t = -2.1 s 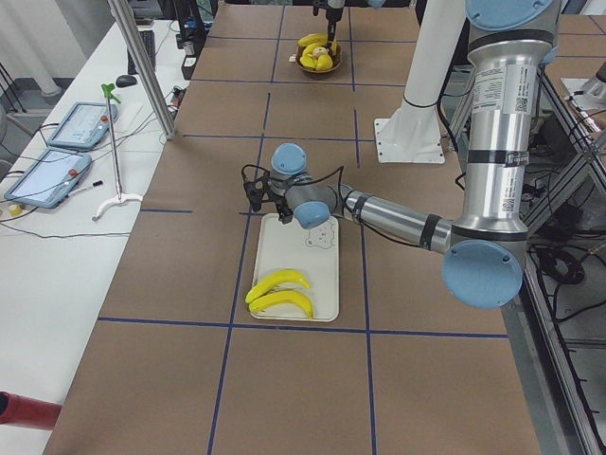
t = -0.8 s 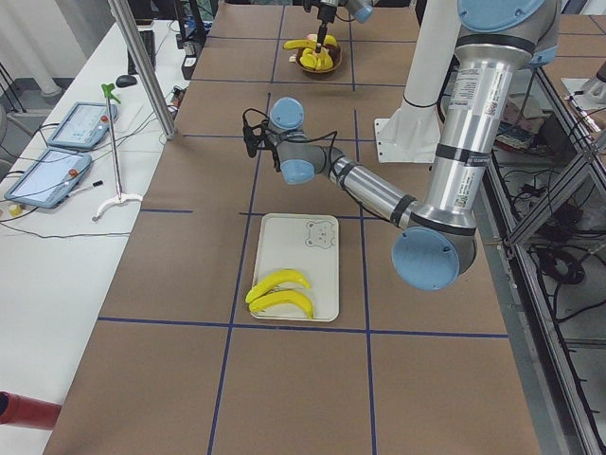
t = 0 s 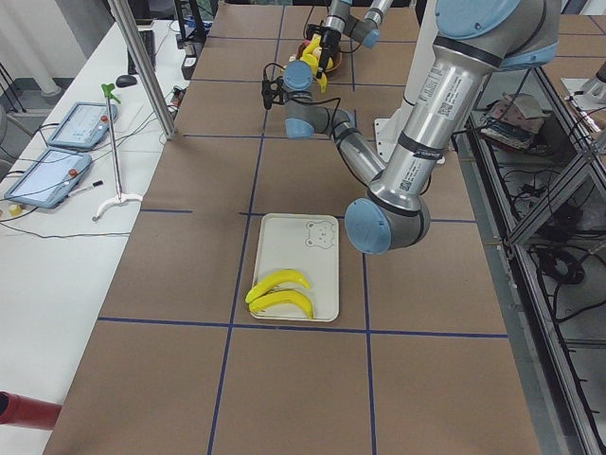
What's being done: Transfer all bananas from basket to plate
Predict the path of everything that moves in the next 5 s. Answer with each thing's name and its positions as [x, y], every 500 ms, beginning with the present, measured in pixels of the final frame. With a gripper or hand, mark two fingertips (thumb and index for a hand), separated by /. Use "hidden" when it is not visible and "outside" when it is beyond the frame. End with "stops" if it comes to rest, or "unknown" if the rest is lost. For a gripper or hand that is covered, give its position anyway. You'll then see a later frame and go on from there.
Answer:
darker yellow banana: [306, 78] hidden [305, 98] [305, 98] [305, 98] [305, 104] [304, 112] [300, 135] [296, 158] [291, 182] [285, 212]
human hand on the right: outside outside [57, 4]/[55, 8] [59, 16]/[58, 21] [62, 32]/[63, 38] [75, 40]/[79, 46] [84, 47]/[91, 53] [66, 50]/[72, 56] [47, 53]/[52, 59] [35, 51]/[40, 57] [40, 38]/[44, 45]
robot's left gripper: [292, 120]/[291, 95] [297, 108]/[296, 84] [298, 107]/[297, 84] [298, 106]/[296, 88] [297, 102]/[296, 94] [296, 105]/[296, 97] [293, 114]/[292, 107] [289, 137]/[287, 131] [289, 158]/[285, 153] [277, 195]/[272, 189] [270, 229]/[264, 223]
robot's right gripper: [319, 81]/[320, 83] [321, 102]/[321, 105] [321, 109]/[321, 111] [322, 109]/[322, 111] [322, 109]/[322, 111] [322, 105]/[323, 110] [321, 99]/[322, 102] [314, 90]/[317, 90] [320, 81]/[321, 76] [323, 73]/[324, 65] [323, 72]/[324, 64]

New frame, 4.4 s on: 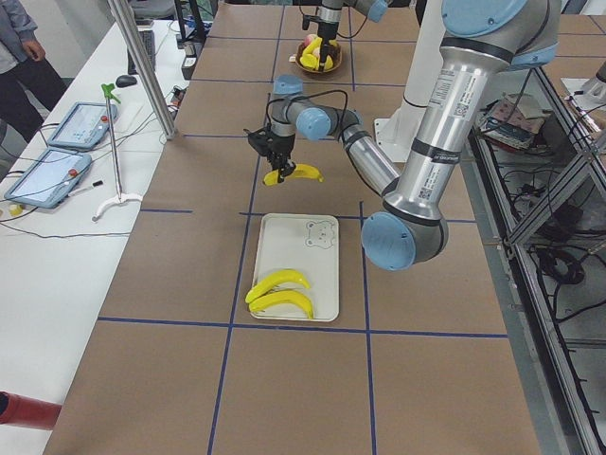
darker yellow banana: [293, 173] [287, 203] [281, 233] [276, 252] [274, 261] [272, 270] stops
human hand on the right: [34, 55]/[39, 61] [39, 42]/[43, 48] [43, 29]/[46, 36] [46, 23]/[48, 29] [46, 23]/[49, 29] [46, 23]/[49, 28] [46, 28]/[50, 34] [49, 25]/[52, 31] stops
robot's left gripper: [281, 182]/[276, 177] [272, 221]/[266, 215] [266, 247]/[260, 241] [260, 270]/[253, 264] [257, 279]/[247, 269] [259, 263]/[241, 242] [274, 216]/[261, 194] [300, 183]/[291, 162] [304, 178]/[296, 157] stops
robot's right gripper: [323, 74]/[323, 67] [323, 72]/[324, 64] [323, 72]/[324, 64] [323, 72]/[324, 64] [323, 72]/[324, 65] [321, 68]/[322, 61] [322, 56]/[320, 47] [327, 40]/[321, 29] [330, 42]/[323, 33] [331, 45]/[324, 36] [331, 46]/[326, 40]

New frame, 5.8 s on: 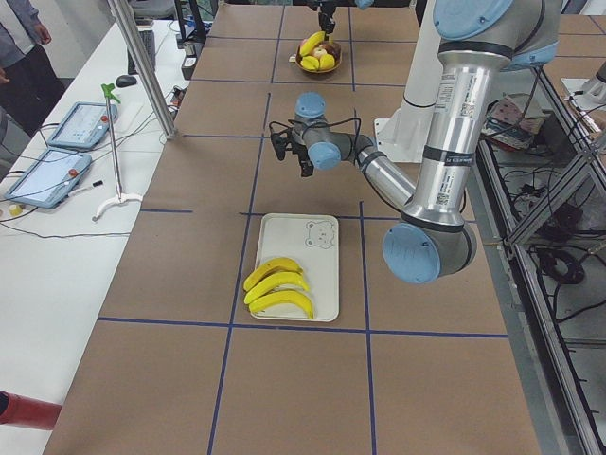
bright yellow banana: [312, 43] [305, 33] [295, 36] [288, 44] [294, 62] [299, 79] [301, 87] [302, 90] [302, 91] [303, 92] [302, 99]
human hand on the right: [42, 37]/[45, 44] [37, 50]/[42, 56] [37, 47]/[42, 53] [39, 42]/[44, 48] [45, 41]/[50, 47] [50, 41]/[56, 45] [67, 43]/[74, 47] [90, 47]/[98, 51] [95, 48]/[102, 52] [98, 49]/[106, 52] [100, 49]/[109, 51]
robot's left gripper: [304, 175]/[295, 155] [300, 167]/[292, 146] [294, 140]/[288, 118] [295, 116]/[290, 93] [298, 104]/[292, 81] [296, 99]/[289, 77] [294, 98]/[286, 76] [293, 97]/[287, 79] [291, 93]/[288, 84] [292, 94]/[288, 86] [291, 103]/[288, 95]
robot's right gripper: [328, 43]/[325, 40] [321, 35]/[319, 32] [309, 35]/[308, 34] [301, 50]/[301, 51] [304, 74]/[304, 75] [311, 86]/[311, 88] [318, 92]/[318, 94] stops

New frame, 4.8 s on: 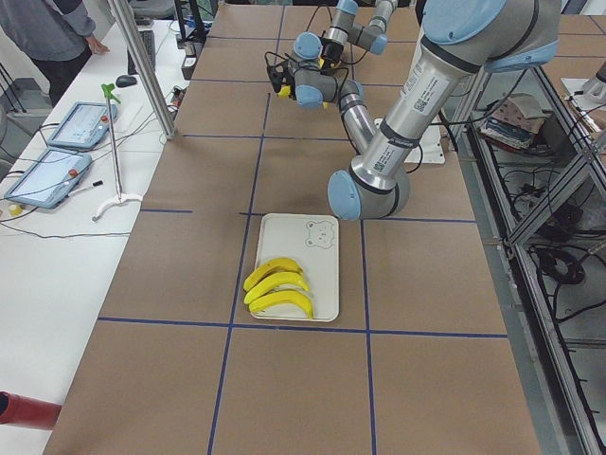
bright yellow banana: [303, 93] [301, 105] [302, 117] [304, 128] [312, 136] [309, 157] [306, 177] [298, 201] [287, 226] [279, 244] [276, 246]
human hand on the right: [100, 49]/[108, 52] [98, 47]/[107, 50] [61, 37]/[67, 41] [28, 31]/[32, 36] [31, 45]/[36, 49] [27, 50]/[32, 54] [23, 55]/[28, 58] [18, 54]/[24, 58] [14, 48]/[18, 53] [13, 44]/[18, 48] [24, 43]/[30, 47]
robot's left gripper: [291, 97]/[288, 89] [291, 110]/[288, 102] [287, 122]/[284, 114] [290, 132]/[287, 124] [298, 140]/[296, 133] [296, 158]/[293, 151] [288, 182]/[284, 176] [282, 211]/[275, 204] [269, 239]/[262, 232] [264, 259]/[256, 253] [265, 258]/[248, 243]
robot's right gripper: [320, 91]/[320, 95] [321, 92]/[322, 93] [324, 83]/[326, 82] [318, 75]/[320, 71] [318, 61]/[318, 55] [318, 48]/[315, 40] [319, 28]/[313, 21] [318, 13]/[311, 7] [321, 10]/[315, 3] stops

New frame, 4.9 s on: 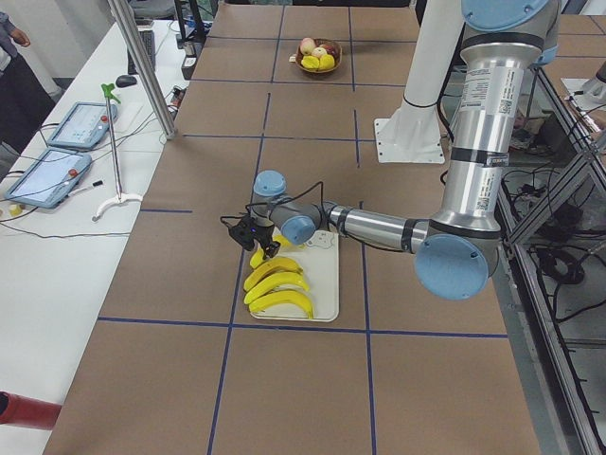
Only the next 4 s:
human hand on the right: [22, 42]/[28, 45] [34, 48]/[40, 51] [56, 40]/[61, 44] [68, 35]/[72, 40] outside outside outside outside [80, 35]/[84, 40]
robot's left gripper: [264, 258]/[250, 246] [257, 266]/[243, 243] [253, 300]/[252, 270] [255, 326]/[265, 294] [272, 324]/[281, 291] [273, 324]/[282, 291] [281, 326]/[288, 293] [294, 329]/[301, 295] [295, 330]/[302, 296]
robot's right gripper: [322, 9]/[315, 3] [322, 10]/[315, 3] [323, 9]/[317, 2] [323, 8]/[317, 1] [327, 9]/[320, 2] [329, 6]/outside [324, 2]/outside stops

